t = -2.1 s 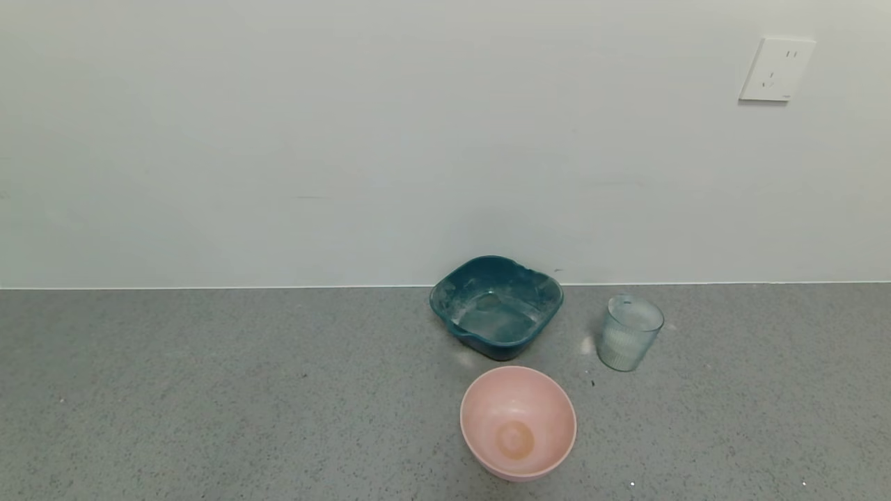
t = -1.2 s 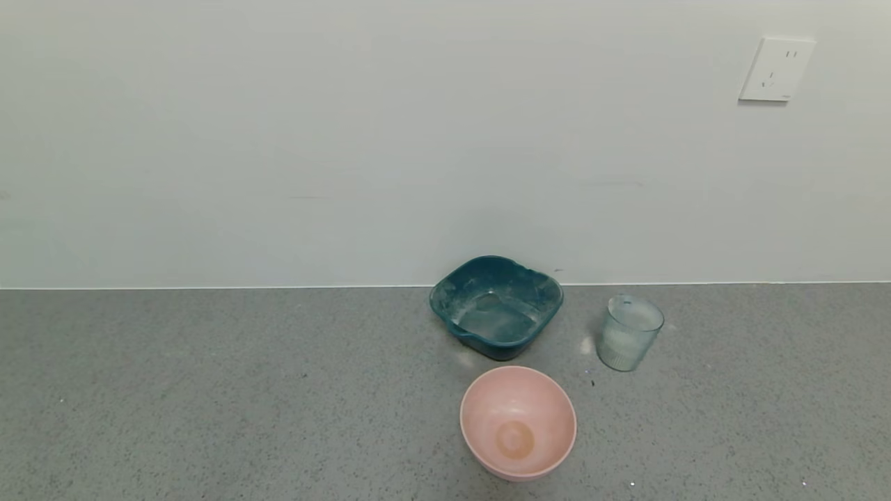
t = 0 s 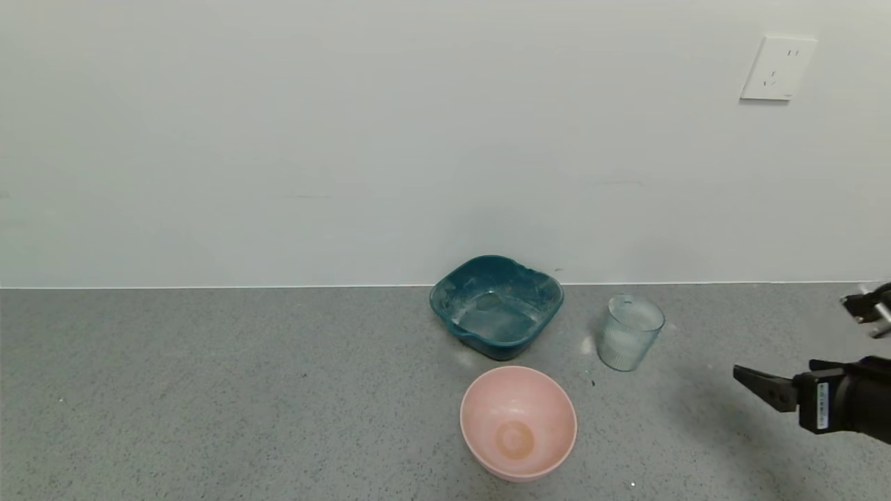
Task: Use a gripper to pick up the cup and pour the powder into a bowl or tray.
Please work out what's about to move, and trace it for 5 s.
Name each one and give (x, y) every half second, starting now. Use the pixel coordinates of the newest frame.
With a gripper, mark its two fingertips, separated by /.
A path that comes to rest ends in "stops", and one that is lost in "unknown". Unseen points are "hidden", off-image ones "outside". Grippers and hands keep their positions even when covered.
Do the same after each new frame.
robot's right gripper: (738, 372)/(811, 365) (666, 393)/(726, 382) (635, 374)/(693, 366) (616, 369)/(673, 362) (608, 352)/(665, 348) (604, 345)/(660, 342) (603, 339)/(658, 338) (601, 337)/(655, 337) (596, 335)/(649, 335) (595, 333)/(648, 333) (600, 328)/(643, 328)

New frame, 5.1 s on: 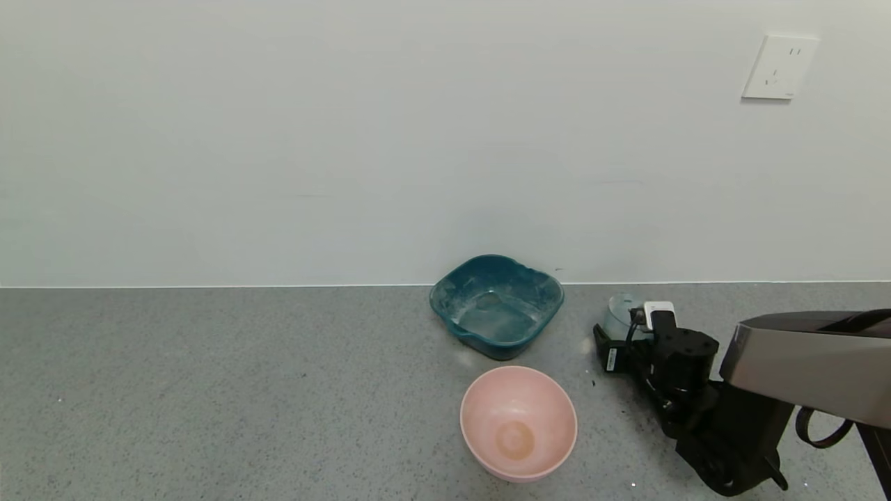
translucent glass cup: (629, 330) (628, 330) (629, 330) (633, 318) (627, 294) (620, 269) (601, 256) (589, 252) (588, 252) (575, 250) (564, 252)
robot's right gripper: (600, 328)/(642, 328) (600, 328)/(642, 328) (600, 327)/(642, 327) (604, 320)/(647, 318) (609, 289)/(654, 280) (599, 280)/(641, 263) (590, 272)/(626, 246) (580, 274)/(608, 240) (588, 272)/(608, 235) (579, 267)/(595, 228) (566, 272)/(575, 232)

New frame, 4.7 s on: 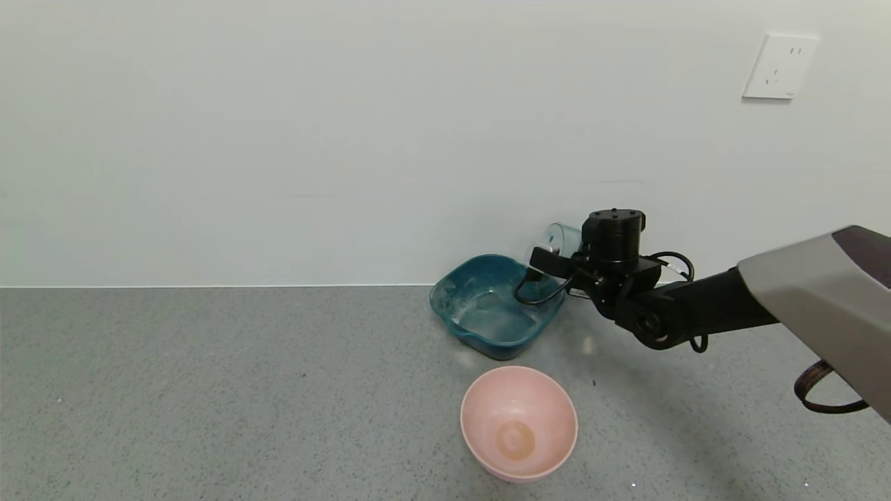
translucent glass cup: (568, 250) (562, 253) (557, 256) (551, 259) (549, 258) (541, 258) (537, 261) stops
robot's right gripper: (573, 267)/(587, 228) (566, 274)/(573, 234) (564, 278)/(565, 238) (563, 270)/(559, 231) (564, 269)/(555, 230) (555, 265)/(543, 227) (555, 267)/(543, 229) (554, 269)/(541, 231) (554, 271)/(540, 233) (554, 271)/(541, 233) (556, 276)/(547, 237)

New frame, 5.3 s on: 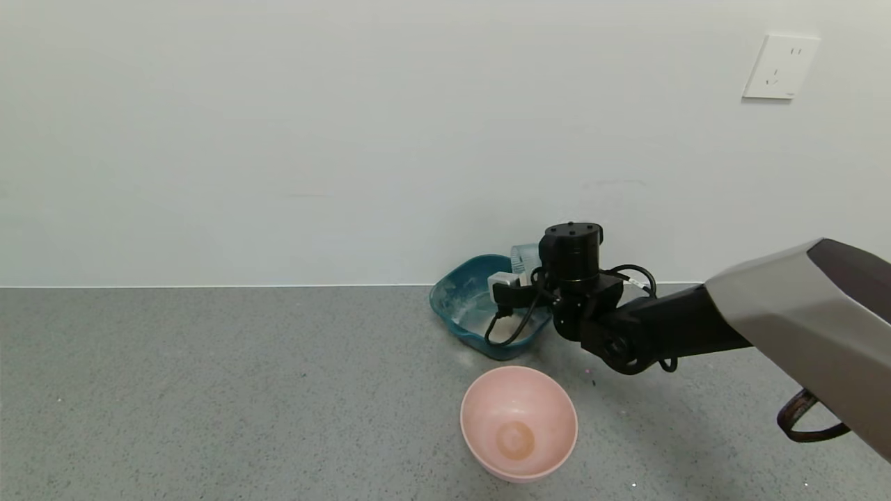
translucent glass cup: (543, 267) (559, 268) (590, 259) (622, 284) (637, 300) (648, 314) (640, 311) (631, 306) (626, 309) stops
robot's right gripper: (555, 277)/(552, 236) (565, 284)/(577, 241) (579, 276)/(617, 241) (595, 285)/(648, 272) (612, 315)/(666, 317) (620, 311)/(671, 314) (618, 298)/(663, 300) (606, 299)/(649, 301) (597, 306)/(639, 307) stops

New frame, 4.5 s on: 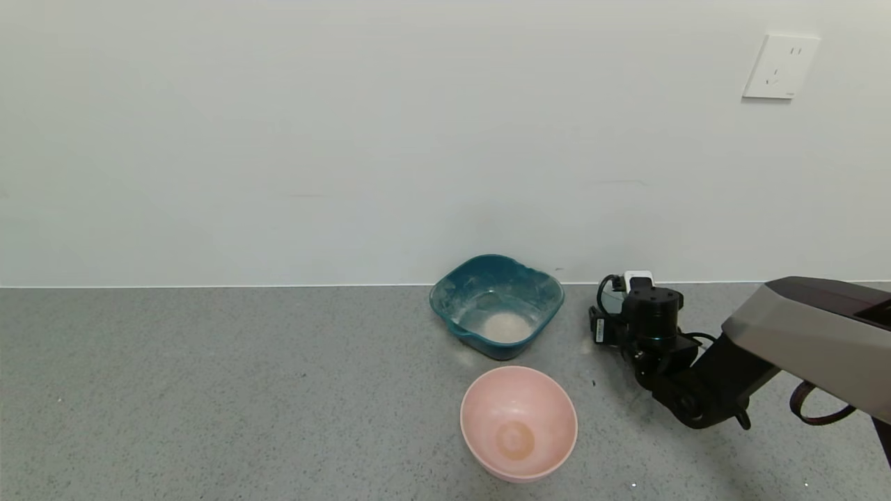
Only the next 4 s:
robot's right gripper: (596, 308)/(637, 309) (594, 311)/(641, 312) (595, 319)/(645, 319) (609, 331)/(664, 328) (669, 339)/(738, 331) (828, 360)/outside outside outside (847, 430)/outside

